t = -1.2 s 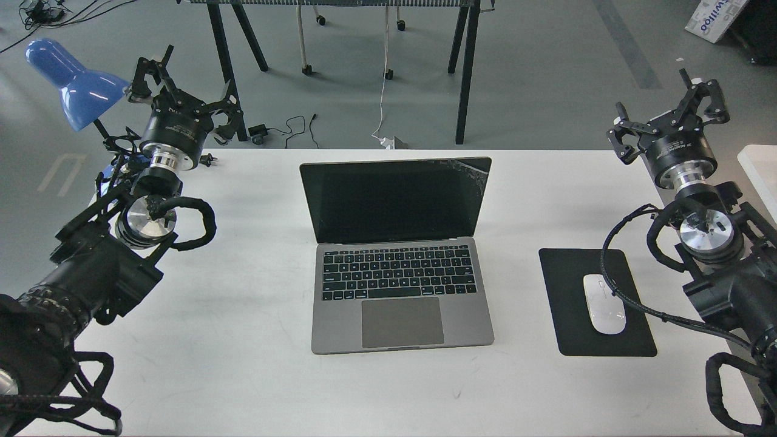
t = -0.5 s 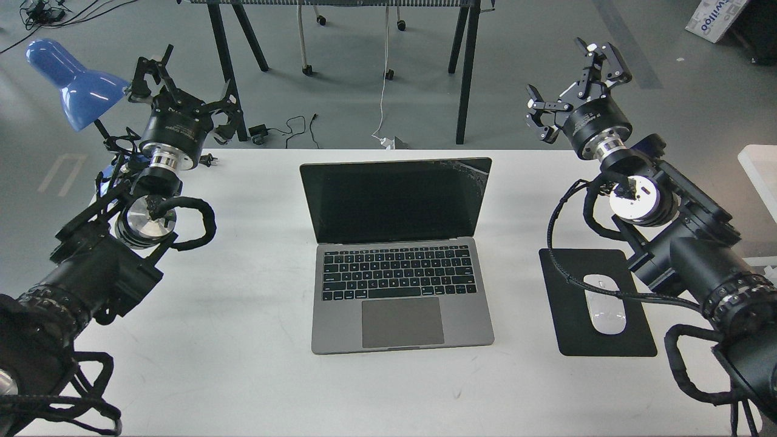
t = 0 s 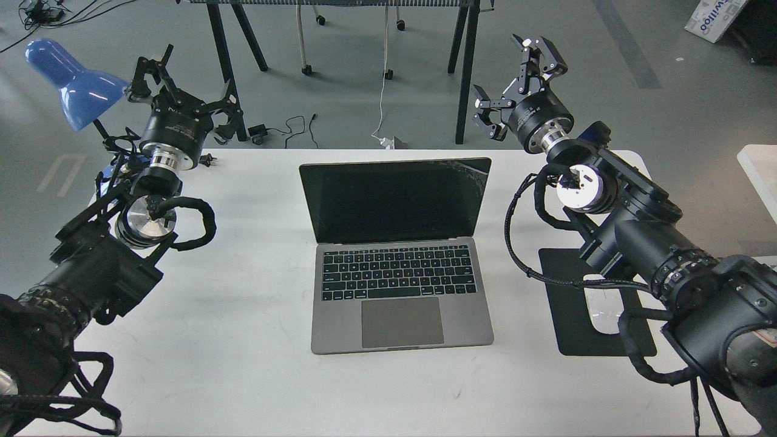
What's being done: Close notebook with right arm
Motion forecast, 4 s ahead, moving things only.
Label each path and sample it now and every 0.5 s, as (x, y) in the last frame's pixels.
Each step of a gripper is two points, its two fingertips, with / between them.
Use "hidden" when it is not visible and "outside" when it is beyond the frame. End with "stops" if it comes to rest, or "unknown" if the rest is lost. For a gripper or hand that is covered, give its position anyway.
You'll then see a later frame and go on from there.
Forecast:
grey laptop: (398, 255) (398, 261) (398, 274) (399, 293) stops
robot's right gripper: (513, 40)/(477, 85) (499, 57)/(467, 103) (438, 90)/(409, 139) (429, 145)/(407, 196) (423, 211)/(408, 260) (424, 257)/(418, 305) (434, 261)/(428, 307) (485, 118)/(454, 169) (654, 32)/(592, 68)

